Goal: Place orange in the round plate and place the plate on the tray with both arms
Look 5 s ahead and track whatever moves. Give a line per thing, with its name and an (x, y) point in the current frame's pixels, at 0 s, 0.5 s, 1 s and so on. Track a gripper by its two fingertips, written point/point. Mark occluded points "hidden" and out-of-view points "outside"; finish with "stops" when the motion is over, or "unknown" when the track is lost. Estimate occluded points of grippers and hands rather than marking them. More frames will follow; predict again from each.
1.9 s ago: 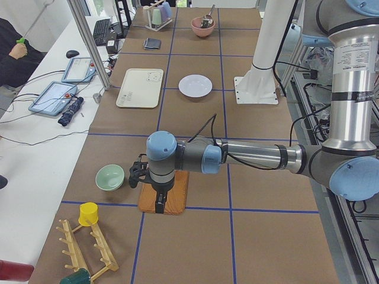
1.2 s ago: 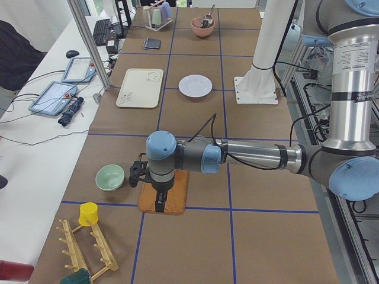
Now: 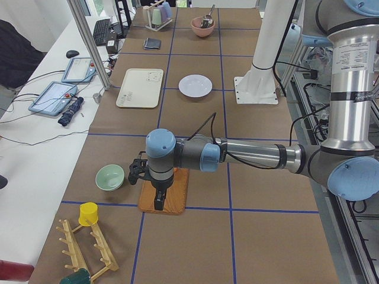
robot's left gripper: (161, 207)/(165, 186) (161, 209)/(166, 188) (159, 202)/(164, 183) (155, 193)/(161, 174) (153, 179)/(158, 162) (160, 169)/(162, 153) (166, 167)/(168, 152) (168, 170)/(170, 155) (166, 175)/(168, 160) stops

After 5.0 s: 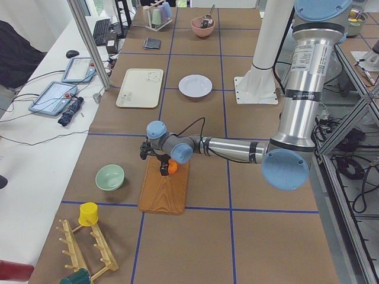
orange: (170, 166) (170, 166) (168, 146) (165, 124) (172, 109) (182, 96) (193, 84) (195, 84) (196, 85) (197, 86) hidden
robot's left gripper: (167, 174)/(170, 159) (171, 173)/(173, 159) (172, 169)/(174, 157) (165, 141)/(167, 130) (179, 100)/(177, 91) (195, 86)/(192, 78) (197, 87)/(195, 80) (196, 87)/(194, 77) (188, 84)/(188, 73) (169, 100)/(169, 88) (146, 119)/(149, 107)
robot's right gripper: (189, 3)/outside (189, 3)/outside (189, 3)/outside (188, 3)/outside (188, 3)/outside (188, 4)/outside (188, 4)/outside (188, 4)/outside (186, 5)/(185, 2) (181, 22)/(182, 19) (185, 37)/(186, 35)

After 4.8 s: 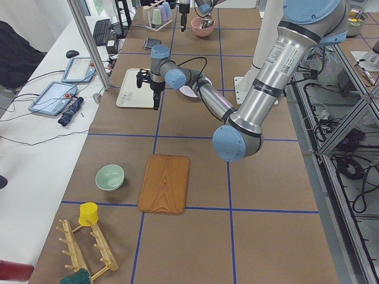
robot's left gripper: (153, 112)/(154, 100) (142, 128)/(145, 116) (139, 136)/(142, 123) (138, 138)/(141, 125) (138, 139)/(141, 127) (138, 141)/(140, 128) stops
robot's right gripper: (183, 32)/(185, 30) (188, 47)/(190, 46) (195, 58)/(196, 59) (196, 66)/(197, 67) (196, 69)/(197, 70) (195, 72)/(197, 73) (195, 73)/(196, 74) (194, 74)/(195, 76) (194, 75)/(195, 77) stops

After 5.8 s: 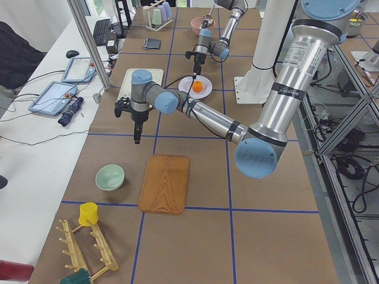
orange: (197, 86) (195, 90) (192, 94) (182, 90) (170, 85) (159, 82) (148, 83) (137, 85) (129, 86) stops
white round plate: (195, 87) (194, 88) (193, 89) (185, 86) (175, 82) (165, 79) (154, 81) (143, 83) (136, 85) stops
robot's right gripper: (194, 78)/(196, 80) (193, 77)/(195, 80) (192, 79)/(193, 80) (191, 77)/(191, 78) (185, 74)/(185, 74) (165, 68)/(165, 68) (145, 69)/(146, 69) (141, 74)/(142, 74) (141, 75)/(142, 75) (149, 70)/(154, 69) (162, 56)/(166, 50)

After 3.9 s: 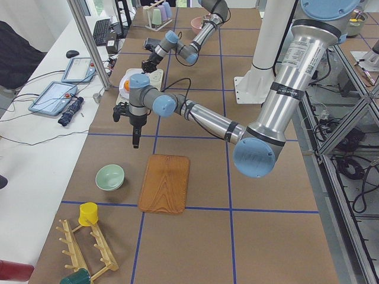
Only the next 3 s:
robot's left gripper: (136, 148)/(138, 135) (134, 148)/(136, 136) (133, 147)/(136, 135) (134, 149)/(137, 136) (134, 167)/(140, 151) (147, 199)/(155, 180) (153, 200)/(158, 180)
robot's right gripper: (141, 75)/(142, 75) (145, 73)/(149, 73) (159, 61)/(164, 56) (169, 36)/(171, 29) (178, 12)/(177, 6) (185, 3)/outside (187, 3)/outside

